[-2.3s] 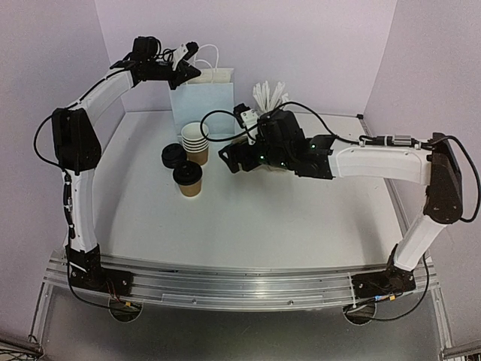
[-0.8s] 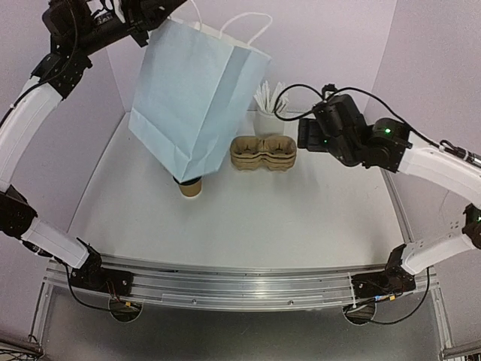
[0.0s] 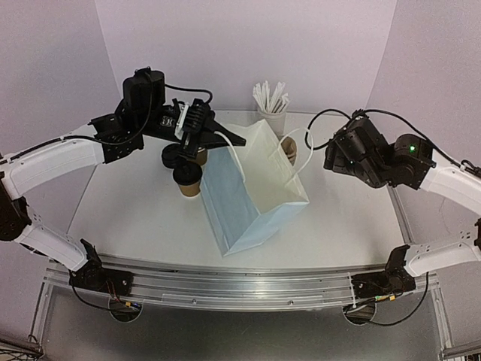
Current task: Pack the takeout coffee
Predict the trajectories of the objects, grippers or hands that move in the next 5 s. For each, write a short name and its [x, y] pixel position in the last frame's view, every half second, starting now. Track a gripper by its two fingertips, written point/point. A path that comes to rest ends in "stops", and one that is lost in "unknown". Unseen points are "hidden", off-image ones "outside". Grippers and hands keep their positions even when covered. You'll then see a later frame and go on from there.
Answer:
light blue paper bag: [250, 188] [242, 207] stops
brown pulp cup carrier: [263, 148] [263, 148] [263, 148] [263, 148] [263, 148] [263, 148] [263, 145] [264, 143] [265, 132] [265, 102] [279, 66]
left gripper: [246, 141]/[245, 144] [232, 144]/[231, 162] [210, 137]/[207, 178] [185, 134]/[184, 181] [159, 123]/[170, 162] [162, 129]/[174, 165] [163, 130]/[175, 165] [164, 130]/[175, 165] [164, 127]/[176, 163] [165, 113]/[180, 134] [199, 99]/[211, 118]
right gripper: [326, 162]/[325, 168] [322, 155]/[321, 160] [303, 139]/[305, 143] [278, 131]/[285, 133] [258, 142]/[268, 142] [257, 149]/[264, 150] [258, 147]/[263, 148] [259, 145]/[263, 146] [260, 135]/[265, 136] [265, 103]/[268, 106] [285, 62]/[287, 67]

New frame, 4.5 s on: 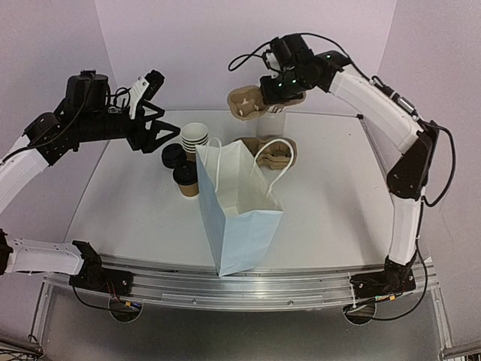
brown pulp cup carrier: [265, 100] [280, 64] [292, 89] [282, 97] [270, 103] [253, 130] [238, 179] [245, 195] [243, 196] [240, 199] [238, 202]
left gripper: [165, 112]/[180, 132] [201, 98]/[213, 117] [233, 131]/[235, 155] [229, 138]/[230, 155] [222, 143]/[223, 152] [221, 144]/[223, 149] [224, 142]/[224, 147] [230, 144]/[230, 149] [231, 146]/[231, 151] [229, 144]/[229, 149] [228, 141]/[228, 147]
right gripper: [265, 100]/[268, 103] [286, 59]/[288, 64] [300, 85]/[301, 89] [287, 90]/[288, 93] [273, 93]/[274, 97] [252, 117]/[253, 121] [234, 158]/[234, 162] [242, 180]/[243, 184] [238, 186]/[240, 190] [235, 193]/[237, 196] [232, 200]/[234, 204]

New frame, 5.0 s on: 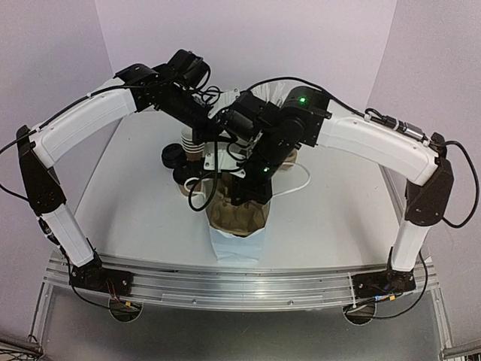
light blue paper bag: [237, 205] [234, 202] [231, 202] [231, 202] [231, 202] [240, 197] [239, 190] [244, 183] [244, 187] [241, 183] [242, 182]
left gripper: [228, 141]/[228, 147] [228, 141]/[228, 147] [228, 141]/[228, 147] [228, 141]/[228, 147] [227, 142]/[227, 147] [222, 143]/[222, 148] [220, 133]/[218, 137] [214, 134]/[213, 138] [215, 139]/[213, 143] [210, 139]/[209, 142] [206, 127]/[204, 130]
right gripper: [232, 200]/[234, 204] [228, 199]/[230, 202] [225, 199]/[227, 203] [224, 196]/[229, 205] [224, 194]/[229, 202] [231, 174]/[234, 180] [236, 141]/[239, 147] [242, 119]/[243, 124] [239, 112]/[240, 116] [236, 106]/[237, 110] [241, 109]/[243, 114]

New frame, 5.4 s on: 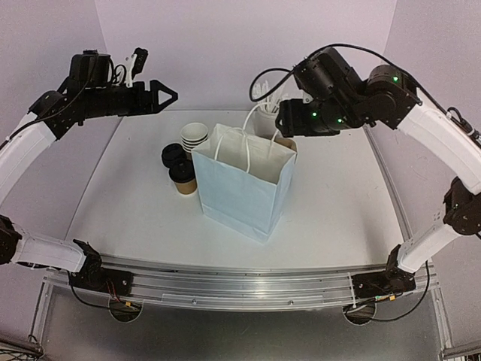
light blue paper bag: [242, 182] [242, 182] [251, 186] [262, 182] stops
left gripper: [178, 95]/[177, 99] [174, 121]/[173, 125] [175, 125]/[173, 129] [173, 142]/[166, 151] [182, 156]/[170, 168] [191, 163]/[177, 177] [196, 163]/[183, 178] [193, 161]/[181, 176] [193, 163]/[180, 178] stops
right gripper: [276, 122]/[279, 129] [283, 154]/[292, 159] [294, 154]/[300, 157] [299, 148]/[303, 150] [291, 137]/[299, 139] [291, 133]/[300, 135] [290, 136]/[300, 138] [287, 139]/[297, 141] stops

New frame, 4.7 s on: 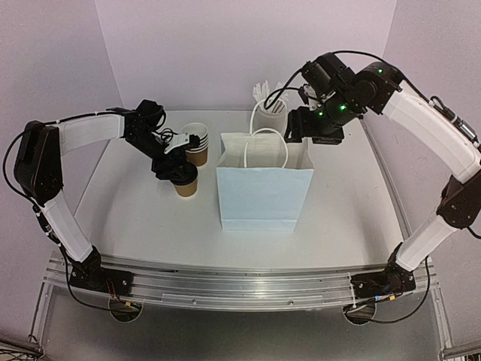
light blue paper bag: [264, 181] [264, 181] [264, 181] [264, 181] [264, 181] [264, 181] [258, 183] [242, 181] [237, 171] [230, 180] [230, 185]
brown pulp cup carrier: hidden hidden hidden hidden hidden hidden hidden hidden [245, 178] [238, 183] [237, 184]
brown coffee cup with black lid: [184, 179] [185, 180] [183, 179] [180, 171] [172, 149] [180, 142] [188, 128] [188, 119] [181, 117] [180, 146] [182, 168]
left gripper: [195, 165]/[180, 180] [195, 165]/[180, 180] [194, 164]/[179, 178] [190, 155]/[175, 169] [180, 132]/[165, 147] [186, 122]/[172, 140] [190, 107]/[176, 127] [189, 96]/[176, 120] [181, 92]/[167, 120] [183, 120]/[167, 148] [185, 143]/[170, 173]
right gripper: [285, 140]/[295, 142] [284, 140]/[294, 143] [285, 140]/[295, 142] [284, 137]/[293, 140] [279, 132]/[286, 136] [281, 138]/[288, 143] [278, 149]/[283, 152] [274, 157]/[278, 160] [268, 173]/[272, 176] [249, 197]/[254, 200] [245, 200]/[250, 204]

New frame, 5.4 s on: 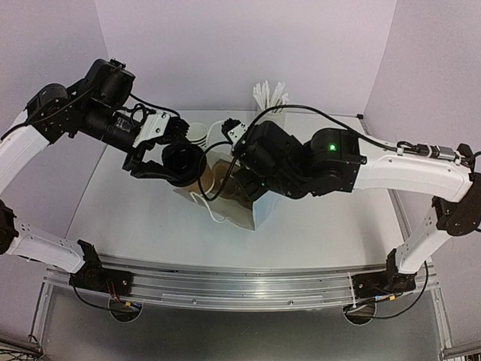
light blue paper bag: [232, 186] [230, 184] [228, 183] [225, 183] [221, 187] [219, 187] [215, 189] [216, 192] [215, 194] [214, 192] [210, 193]
brown coffee cup with black lid: [189, 169] [204, 176] [219, 183] [228, 188] [221, 195] [229, 193] stops
left gripper: [192, 147]/[179, 178] [207, 157]/[196, 188] [223, 167]/[213, 197] [233, 174]/[224, 205] [225, 182]/[218, 212] [234, 179]/[227, 209] [234, 179]/[228, 208] [236, 178]/[230, 207] [237, 180]/[231, 209] [235, 175]/[229, 210] [233, 176]/[228, 212]
right gripper: [248, 197]/[252, 200] [247, 191]/[251, 194] [246, 185]/[250, 188] [244, 180]/[248, 184] [242, 178]/[246, 182] [241, 177]/[244, 181] [237, 176]/[241, 181] [239, 180]/[243, 185] [239, 178]/[243, 183] [236, 176]/[240, 181] [235, 175]/[238, 180]

